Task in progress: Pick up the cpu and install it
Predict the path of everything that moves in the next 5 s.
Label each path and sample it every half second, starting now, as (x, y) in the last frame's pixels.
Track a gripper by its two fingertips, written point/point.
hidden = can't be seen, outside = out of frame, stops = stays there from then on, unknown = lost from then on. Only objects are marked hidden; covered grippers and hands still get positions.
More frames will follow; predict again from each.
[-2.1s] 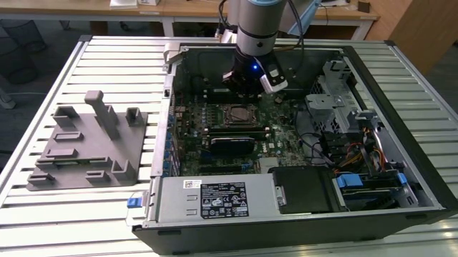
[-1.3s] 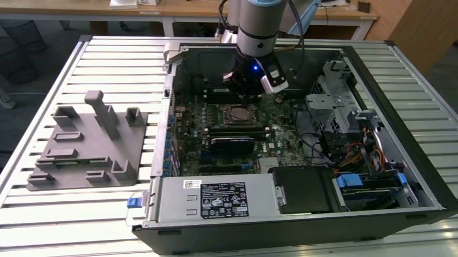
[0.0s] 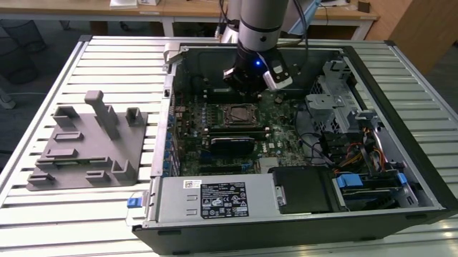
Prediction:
gripper: (246, 107)/(246, 107) (247, 112)/(247, 112) (248, 115)/(247, 115) (248, 116)/(248, 116) (248, 117)/(248, 117) (248, 118)/(248, 118) (248, 118)/(248, 118) (249, 120)/(248, 120) (249, 122)/(249, 122) (249, 123)/(249, 123) (249, 126)/(249, 126)

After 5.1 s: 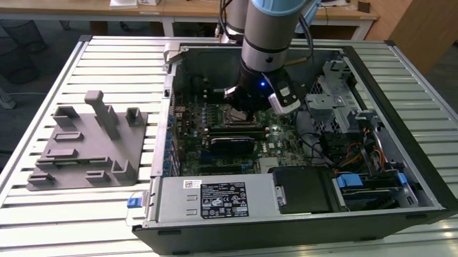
gripper: (249, 126)/(249, 126) (245, 127)/(245, 127) (242, 127)/(241, 127) (240, 129)/(240, 129) (240, 131)/(240, 131) (239, 131)/(239, 131) (236, 132)/(236, 132) (234, 131)/(234, 131) (233, 132)/(233, 132) (231, 133)/(231, 133) (229, 134)/(229, 134)

